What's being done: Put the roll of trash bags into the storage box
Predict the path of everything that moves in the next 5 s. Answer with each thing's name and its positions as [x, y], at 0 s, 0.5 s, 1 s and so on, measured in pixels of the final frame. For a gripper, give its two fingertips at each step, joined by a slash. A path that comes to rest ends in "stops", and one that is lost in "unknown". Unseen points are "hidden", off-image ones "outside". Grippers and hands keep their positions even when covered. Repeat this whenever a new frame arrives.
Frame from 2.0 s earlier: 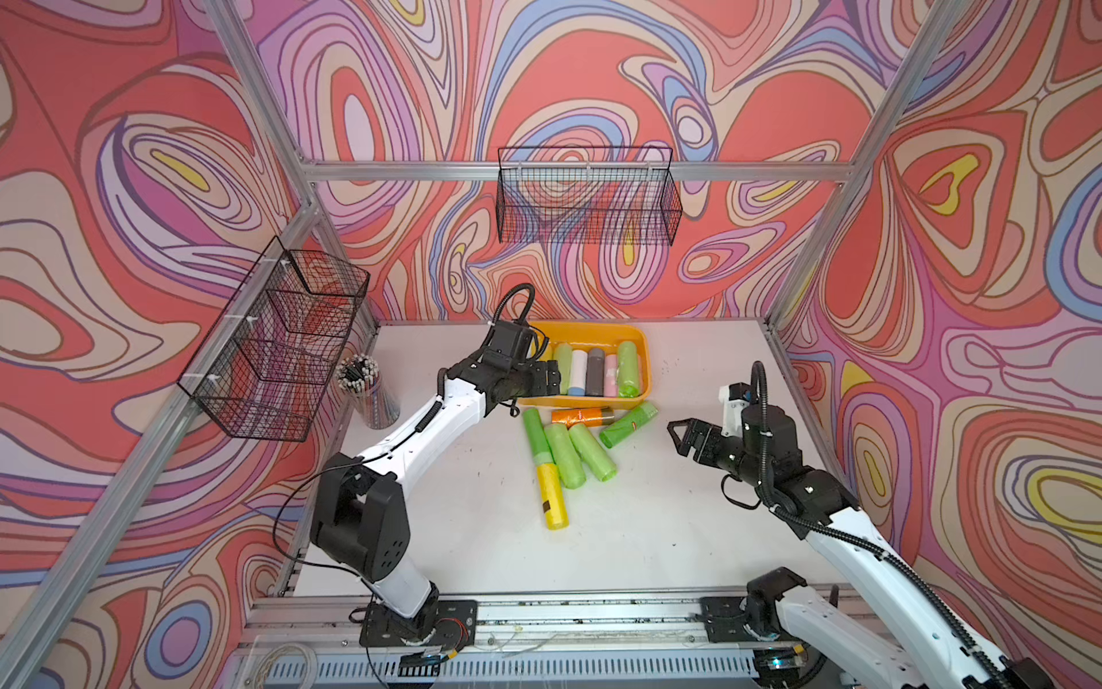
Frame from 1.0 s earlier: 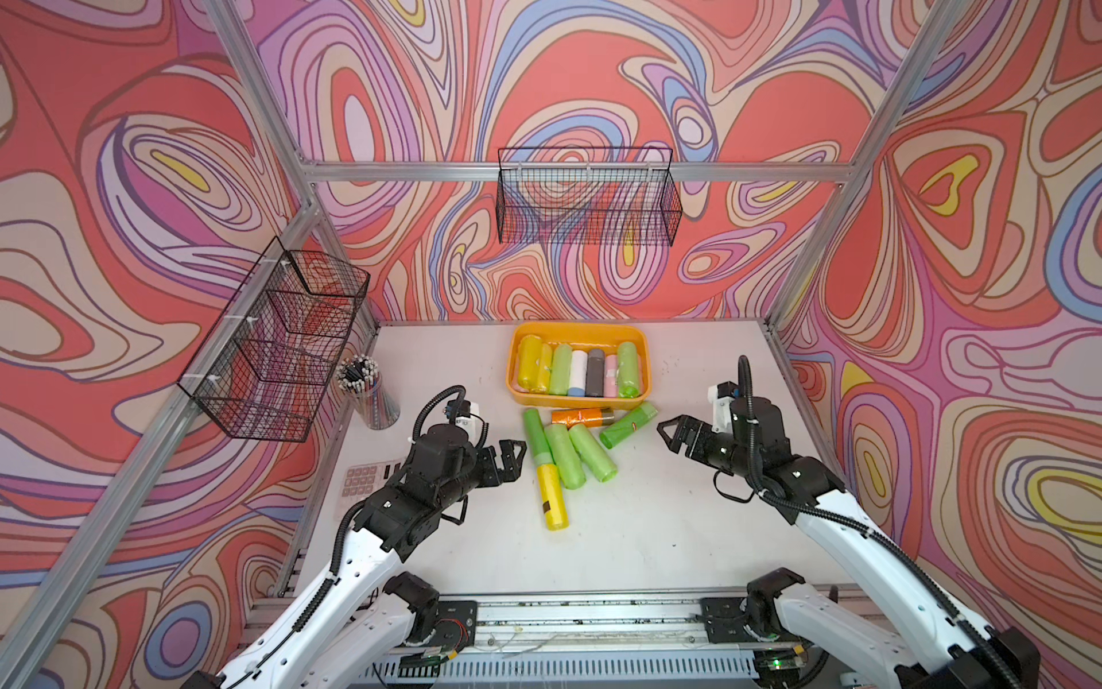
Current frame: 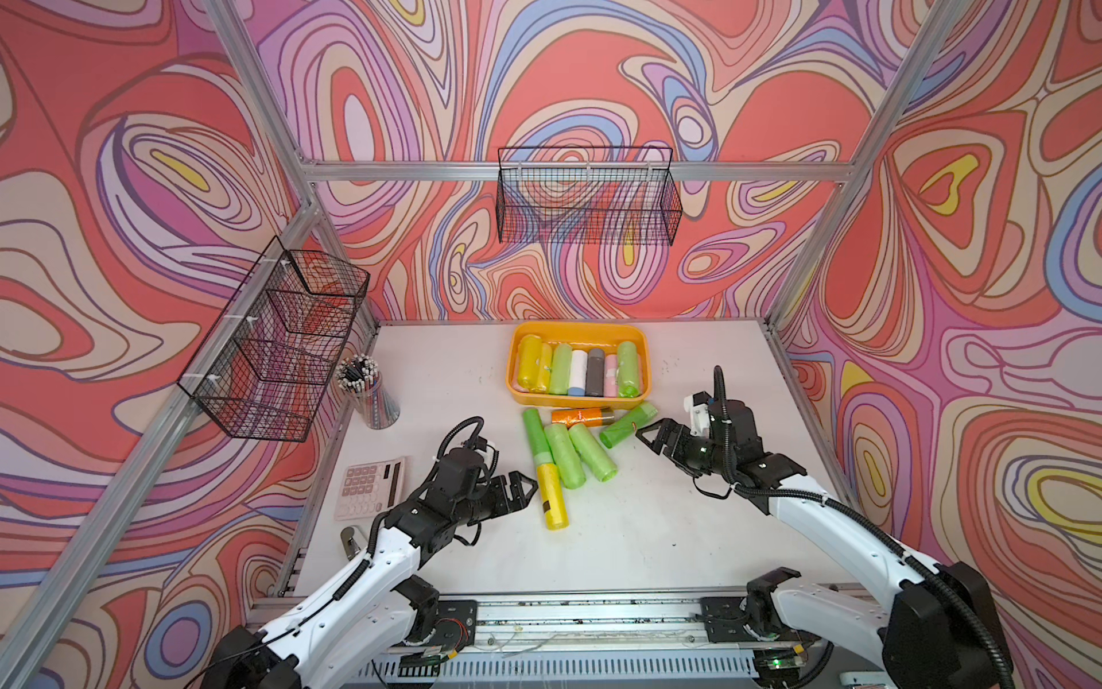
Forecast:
yellow trash bag roll: [551, 494] [551, 494] [551, 494] [551, 494] [554, 494] [556, 493] [548, 494] [548, 485] [550, 475] [560, 460] [573, 439]
robot's left gripper: [506, 497]/[536, 486] [513, 502]/[540, 492] [528, 502]/[553, 494] [534, 496]/[556, 490] [542, 491]/[560, 487] [552, 488]/[564, 486] [542, 490]/[554, 488] [537, 484]/[549, 482] [545, 470]/[556, 469] [554, 454]/[565, 453] [570, 436]/[581, 434]

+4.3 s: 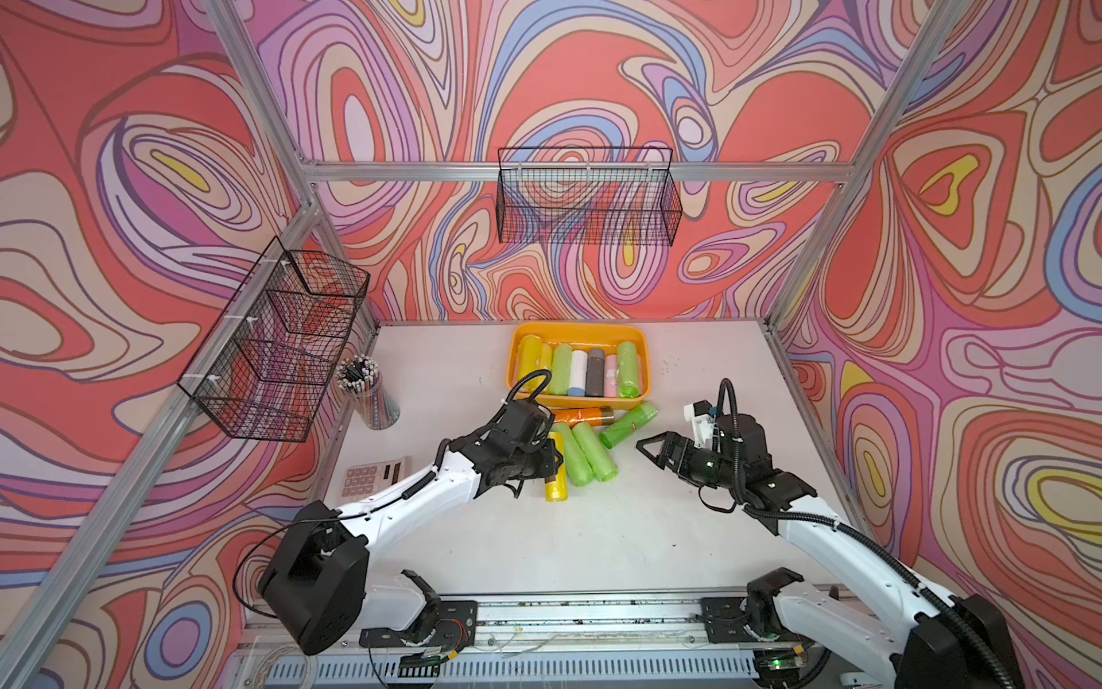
yellow trash bag roll: [556, 467] [568, 446] [581, 425] [593, 404] [602, 380] [603, 368] stops
robot's left gripper: [550, 462]/[561, 460] [564, 443]/[575, 442] [579, 418]/[590, 417] [591, 399]/[602, 398] [602, 372]/[613, 372] [601, 362]/[611, 362] [605, 357]/[616, 357] [597, 364]/[613, 365] [586, 362]/[623, 365] [563, 379]/[605, 380] [518, 430]/[559, 431]
robot's right gripper: [638, 444]/[660, 458] [640, 450]/[663, 463] [645, 446]/[668, 459] [651, 442]/[677, 456] [654, 442]/[680, 456] [657, 442]/[684, 456] [656, 444]/[685, 458] [654, 446]/[683, 460] [651, 447]/[678, 463] [650, 460]/[674, 477] [645, 454]/[670, 472]

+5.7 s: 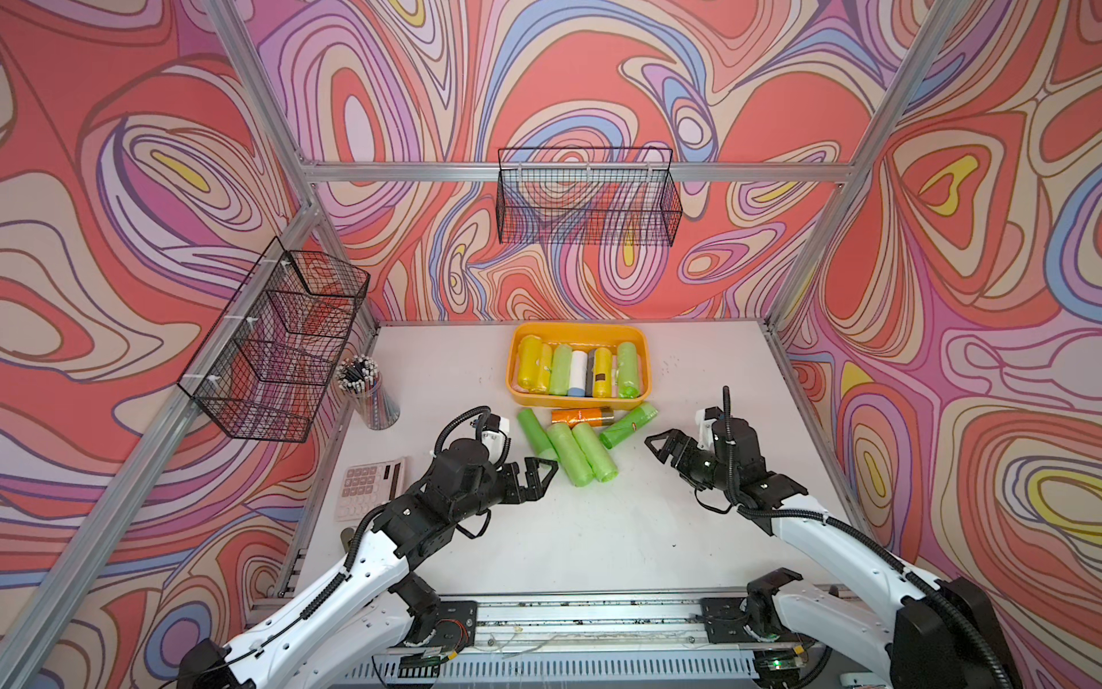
green trash bag roll: [628, 424] [628, 424] [628, 424] [628, 424] [628, 424] [628, 424] [627, 424] [628, 426] [637, 434] [649, 443] [651, 444]
robot's right gripper: [647, 440]/[671, 459] [645, 438]/[663, 453] [634, 430]/[648, 443] [630, 429]/[642, 441] [628, 425]/[639, 437] [624, 418]/[634, 430] [626, 417]/[634, 428] [627, 419]/[633, 427] [634, 429]/[641, 436] [649, 440]/[657, 447] [650, 441]/[658, 448]

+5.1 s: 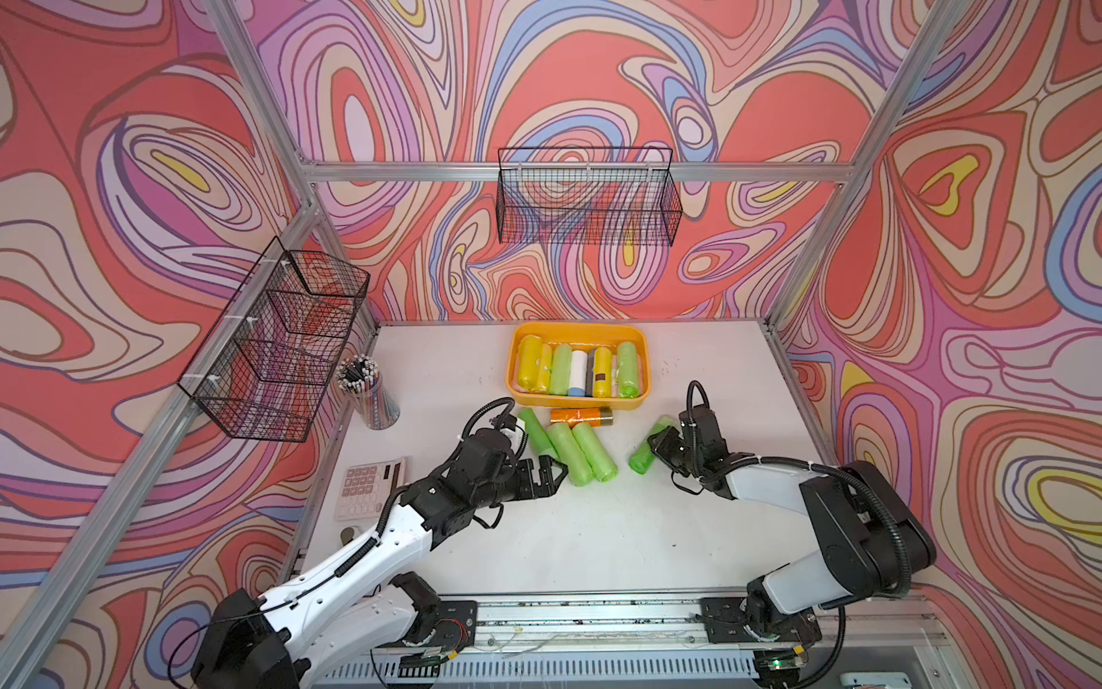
green trash bag roll: [651, 444] [649, 436] [649, 420] [649, 404] [645, 382] [628, 358] [605, 348] [592, 349] [589, 354] stops
robot's left gripper: [530, 475]/[566, 470] [532, 473]/[568, 467] [531, 456]/[569, 453] [528, 449]/[569, 445] [530, 421]/[573, 416] [522, 416]/[565, 410] [513, 412]/[557, 407] [504, 413]/[549, 410] stops
robot's right gripper: [650, 440]/[658, 447] [647, 431]/[657, 439] [648, 429]/[655, 434] [653, 413]/[660, 418] [644, 375]/[651, 379] [626, 351]/[632, 355] [602, 345]/[608, 348] [578, 350]/[585, 352] [580, 355]/[587, 357] [580, 352]/[594, 355] [575, 347]/[602, 351]

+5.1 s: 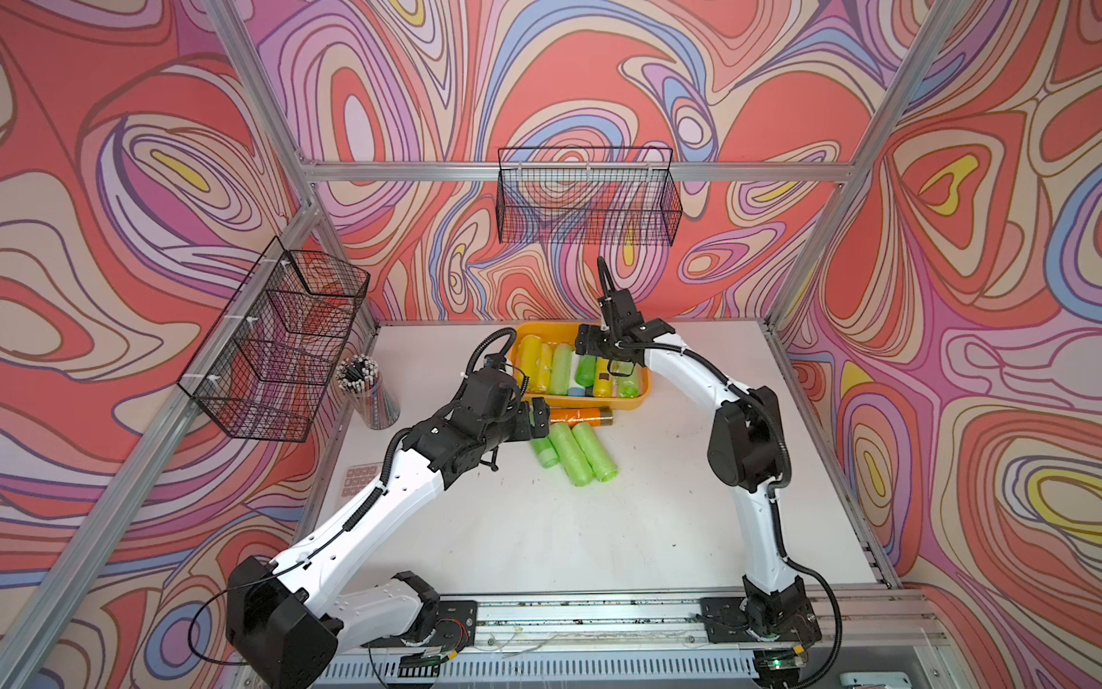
robot's left gripper: [503, 413]/[548, 409] [507, 418]/[551, 414] [502, 453]/[543, 441] [497, 455]/[537, 442] [516, 458]/[549, 447] [516, 451]/[544, 442] [516, 445]/[540, 436] [520, 441]/[541, 434] [521, 439]/[544, 433] [522, 443]/[538, 439] [519, 446]/[533, 442]
robot's right gripper: [576, 342]/[607, 347] [610, 352]/[647, 360] [637, 409]/[675, 414] [629, 423]/[661, 430] [627, 427]/[654, 440] [633, 426]/[659, 441] [634, 436]/[660, 451] stops

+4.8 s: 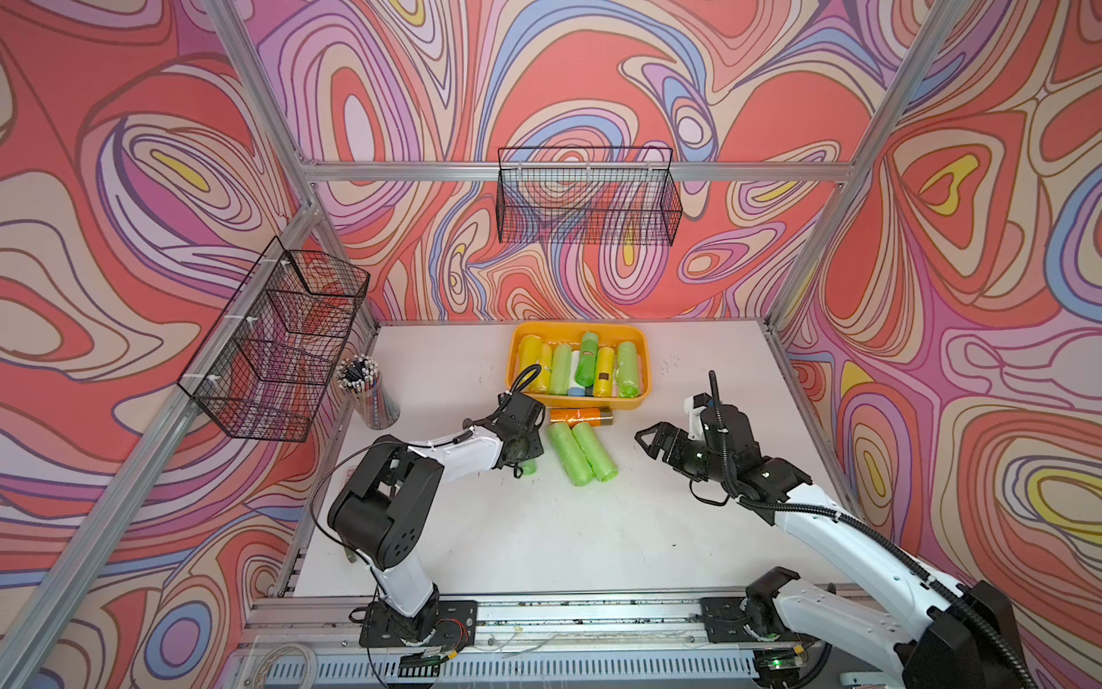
green trash bag roll: [523, 443] [521, 436] [521, 437] [520, 435] [522, 434] [526, 428] [545, 399] [558, 374] [557, 363] stops
robot's left gripper: [519, 448]/[534, 444] [518, 439]/[531, 435] [513, 444]/[527, 440] [516, 439]/[529, 435] [516, 440]/[529, 436] [522, 439]/[535, 435] [547, 402]/[559, 398] [557, 380]/[570, 377] [552, 359]/[564, 356] stops
robot's right gripper: [637, 436]/[664, 452] [632, 431]/[659, 446] [627, 432]/[653, 447] [628, 439]/[652, 455] [630, 444]/[653, 459] [628, 446]/[651, 461] [621, 430]/[646, 441] stops

